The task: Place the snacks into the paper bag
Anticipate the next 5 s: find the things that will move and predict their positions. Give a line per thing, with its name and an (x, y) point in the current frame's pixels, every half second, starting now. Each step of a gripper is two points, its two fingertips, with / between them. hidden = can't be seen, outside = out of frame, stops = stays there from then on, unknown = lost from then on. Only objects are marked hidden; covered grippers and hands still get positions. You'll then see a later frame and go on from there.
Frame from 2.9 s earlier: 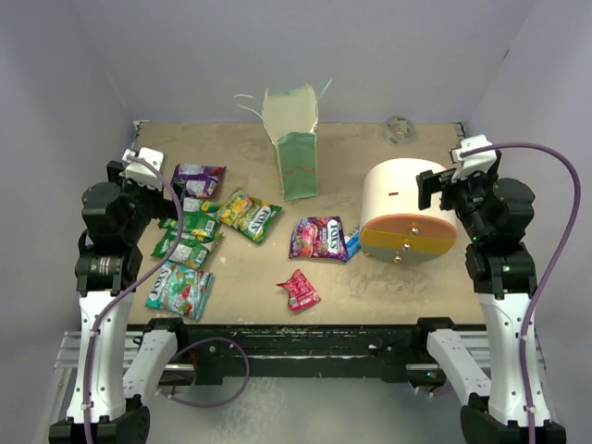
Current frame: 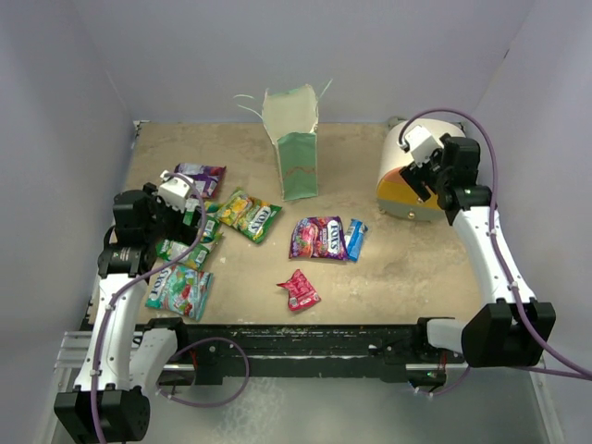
green paper bag: (293, 142) (293, 142) (293, 142) (293, 142) (292, 142) (292, 140) (300, 146) (315, 158) stops
robot's right gripper: (423, 181)/(450, 159) (421, 181)/(451, 158) (383, 178)/(410, 153) (322, 162)/(335, 144) (307, 147)/(315, 139) (310, 142)/(311, 142) (320, 147)/(320, 147) (332, 166)/(333, 166) (333, 179)/(337, 176) (341, 208)/(362, 190) (347, 232)/(363, 215)

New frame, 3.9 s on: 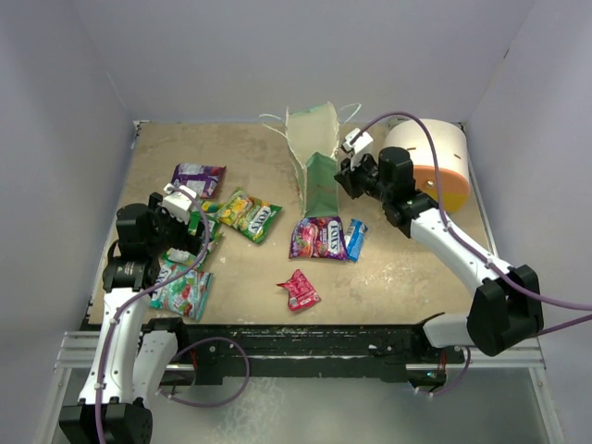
blue snack packet: (354, 240) (354, 240) (354, 240) (354, 240) (354, 239) (356, 237) (354, 218) (342, 169) (326, 119) (322, 128) (320, 154)
robot's right gripper: (334, 176)/(336, 174) (339, 204)/(360, 185) (347, 229)/(363, 213) (349, 241)/(363, 227) (352, 235)/(358, 229) (358, 231)/(358, 231) (360, 216)/(360, 215) (352, 165)/(352, 165) (332, 113)/(333, 112) (319, 114)/(319, 113) (324, 143)/(324, 143)

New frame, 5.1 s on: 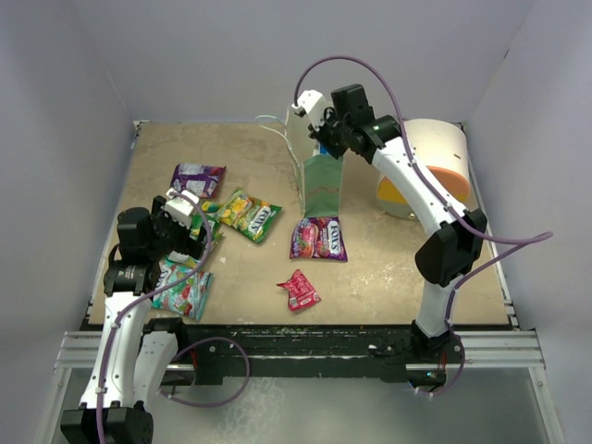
blue snack packet: (321, 154) (331, 158) (326, 161) (322, 169) hidden hidden hidden hidden hidden hidden hidden
robot's left gripper: (181, 215)/(210, 233) (181, 215)/(210, 233) (182, 215)/(211, 234) (183, 215)/(212, 234) (183, 215)/(212, 234) (182, 215)/(211, 234) (177, 216)/(207, 233) (171, 214)/(202, 231) stops
robot's right gripper: (325, 145)/(325, 145) (333, 150)/(334, 150) (327, 148)/(327, 147) (320, 158)/(321, 157) (318, 161)/(322, 156) (320, 138)/(337, 117) (329, 168)/(345, 139) (316, 255)/(317, 227) (299, 286)/(294, 265) (297, 288)/(292, 271) (300, 286)/(297, 281)

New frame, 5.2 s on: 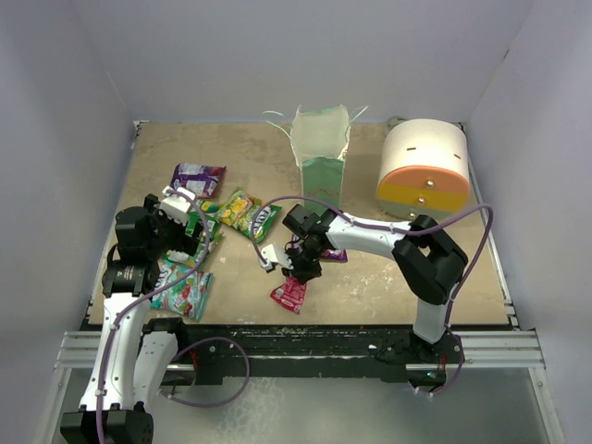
small red snack packet: (290, 292) (284, 260) (279, 218) (293, 173) (306, 126) (311, 127) (312, 146) (313, 143) (312, 135) (312, 136) (314, 140)
robot's right gripper: (299, 284)/(299, 283) (296, 266)/(296, 265) (294, 200)/(294, 200) (320, 123)/(321, 123) (332, 112)/(333, 112) (334, 121)/(335, 121) (328, 138)/(328, 138) (332, 138)/(332, 138) (327, 138)/(327, 138) (328, 133)/(328, 133) (330, 137)/(330, 137)

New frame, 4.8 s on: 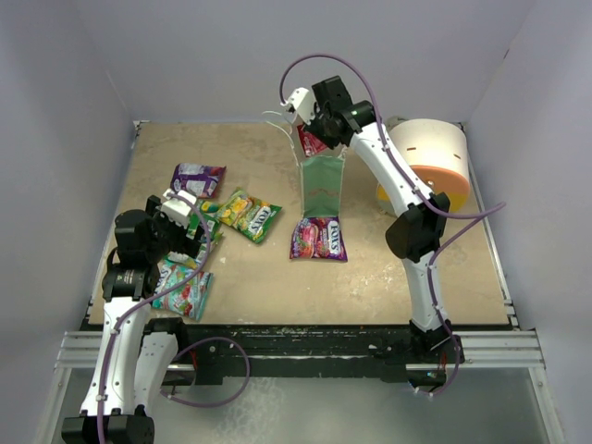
green Fox's candy bag: (192, 218) (192, 218) (192, 218) (192, 218) (192, 218) (192, 218) (192, 218) (193, 218) (195, 217) (201, 214) (207, 200)
robot's left gripper: (173, 213)/(204, 230) (173, 213)/(204, 230) (173, 213)/(204, 230) (166, 213)/(199, 229) (160, 211)/(192, 225) (163, 208)/(192, 217) (156, 205)/(180, 202) (169, 222)/(188, 217) (175, 223)/(186, 219) (182, 215)/(183, 215) (200, 197)/(200, 197)
robot's right gripper: (329, 138)/(329, 138) (333, 136)/(334, 135) (331, 141)/(335, 134) (331, 128)/(344, 111) (340, 130)/(357, 110) (342, 187)/(355, 163) (330, 207)/(337, 183) (335, 233)/(340, 212) (340, 230)/(347, 208) (337, 231)/(345, 207) (335, 228)/(343, 200)

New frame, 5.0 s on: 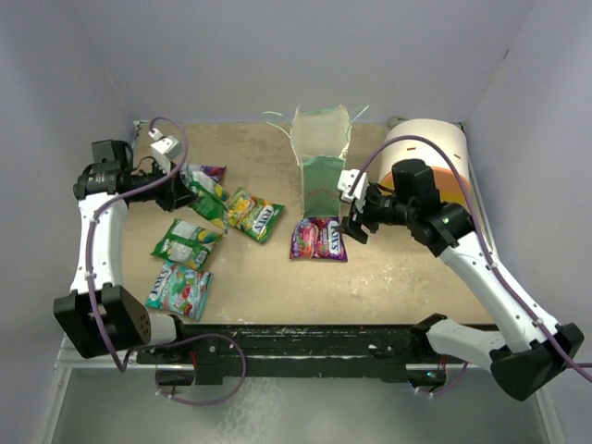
green Fox's candy bag: (207, 200) (243, 218) (277, 240) (284, 238) (291, 236) (303, 216) (330, 146) (333, 112) (325, 107) (321, 111) (318, 116)
robot's left gripper: (199, 197)/(199, 197) (239, 220)/(239, 220) (269, 241)/(269, 241) (272, 243)/(272, 243) (272, 241)/(271, 244) (250, 203)/(254, 240) (200, 176)/(225, 209) (184, 176)/(215, 204) (183, 178)/(214, 205) (183, 181)/(214, 207) (181, 183)/(213, 209)
robot's right gripper: (335, 228)/(343, 200) (313, 218)/(317, 186) (300, 232)/(299, 199) (291, 239)/(287, 213) (288, 229)/(288, 227) (311, 209)/(311, 208) (343, 131)/(344, 130) (340, 104)/(341, 103) (328, 96)/(329, 96) (317, 108)/(317, 108) (320, 106)/(320, 105)

